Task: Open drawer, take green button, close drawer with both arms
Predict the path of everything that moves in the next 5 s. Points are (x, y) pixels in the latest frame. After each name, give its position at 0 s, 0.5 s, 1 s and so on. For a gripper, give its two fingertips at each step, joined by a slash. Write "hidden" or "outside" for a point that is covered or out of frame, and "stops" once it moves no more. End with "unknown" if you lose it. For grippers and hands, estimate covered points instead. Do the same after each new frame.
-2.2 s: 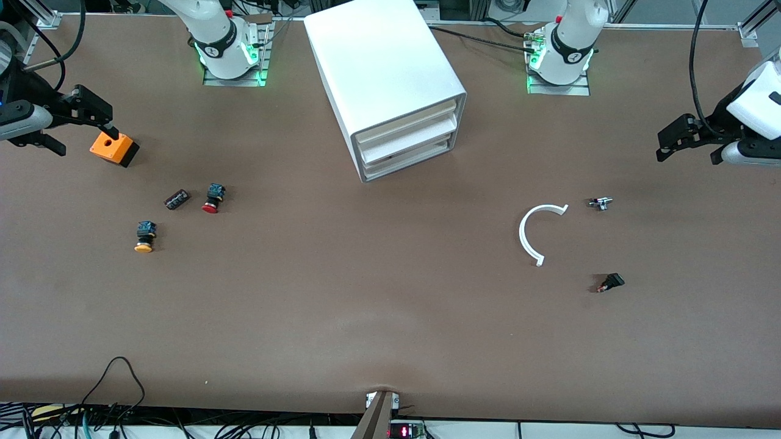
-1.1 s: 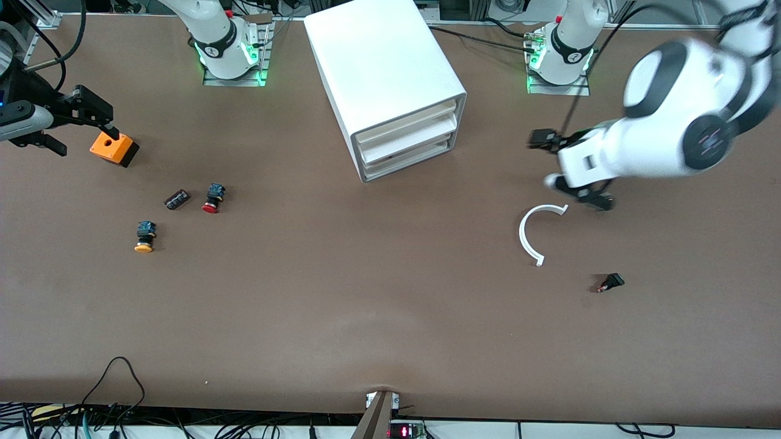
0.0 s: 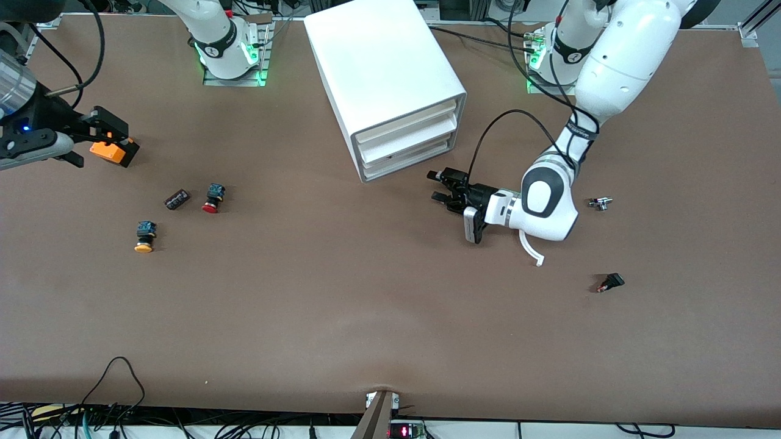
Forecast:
white bottom drawer: (388, 124) (388, 124) (388, 124) (388, 124) (398, 137) (415, 161) (432, 183) stops
green push button: hidden hidden hidden hidden (406, 166) (425, 191) (442, 215) stops
robot's left gripper: (427, 175)/(431, 194) (416, 162)/(419, 174) (408, 153)/(409, 162) (407, 152)/(407, 155) (423, 180)/(423, 183) (452, 217)/(453, 220) (464, 222)/(466, 238) (490, 223)/(502, 249) (519, 211)/(546, 235) (542, 199)/(576, 223) (548, 205)/(584, 229)
robot's right gripper: (85, 163)/(131, 151) (104, 162)/(149, 154) (135, 168)/(178, 165) (134, 168)/(178, 163) (121, 168)/(166, 160) (113, 169)/(158, 160) (112, 172)/(158, 163) (157, 185)/(201, 178) (259, 197)/(300, 202) (344, 203)/(378, 221) (401, 191)/(429, 213)

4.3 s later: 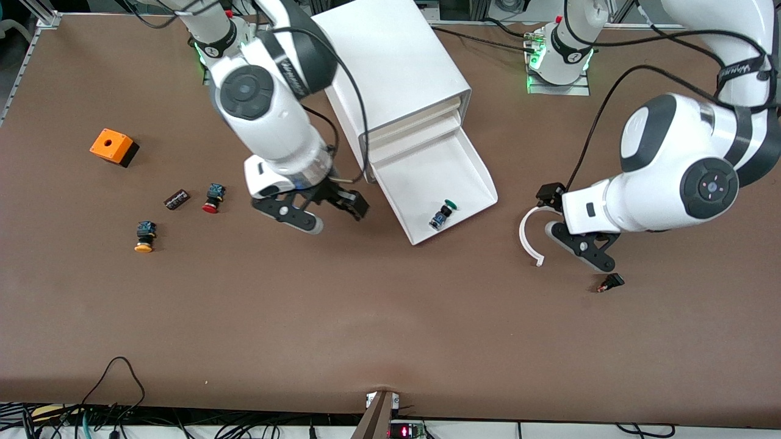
green push button: (442, 215) (442, 215) (442, 215) (442, 215) (442, 215) (442, 215) (442, 215) (434, 215) (410, 216) (385, 217) (338, 223)
robot's left gripper: (540, 204)/(573, 227) (547, 203)/(582, 228) (546, 205)/(582, 230) (546, 206)/(582, 230) (546, 206)/(582, 230) (546, 206)/(582, 230) (546, 206)/(582, 230) (546, 205)/(581, 230) (542, 209)/(580, 227) (517, 233)/(555, 236) (476, 249)/(510, 240)
robot's right gripper: (321, 202)/(357, 216) (389, 195)/(418, 216) (414, 188)/(440, 210) (423, 193)/(447, 214) (428, 198)/(451, 217) (427, 207)/(449, 225) (430, 209)/(448, 223) (436, 212)/(446, 219) (438, 209)/(447, 216) (408, 211)/(418, 219) (316, 212)/(327, 219)

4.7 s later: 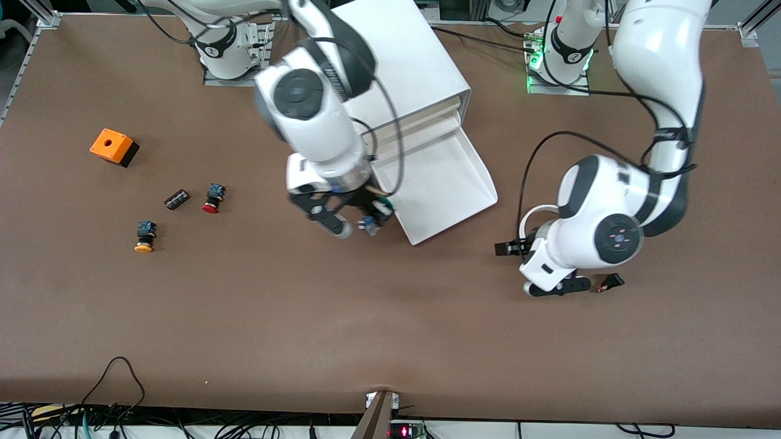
white bottom drawer: (432, 183) (429, 179) (426, 176) (424, 172) (412, 155) (400, 137) (392, 125) stops
green push button: (373, 217) (309, 227) (244, 238) (179, 248) (179, 268) (182, 289) (184, 302) stops
robot's left gripper: (502, 248)/(538, 244) (468, 249)/(500, 238) (450, 239)/(478, 224) (432, 227)/(460, 212) (419, 206)/(448, 194) (407, 183)/(436, 172) (403, 170)/(432, 159) (400, 164)/(429, 153) (416, 186)/(448, 175) (464, 206)/(504, 202) (567, 207)/(615, 215)
robot's right gripper: (372, 214)/(383, 222) (270, 210)/(282, 215) (208, 222)/(219, 224) (172, 247)/(183, 247) (158, 244)/(188, 246) (120, 194)/(159, 194) (90, 153)/(137, 151) (93, 153)/(140, 150) stops

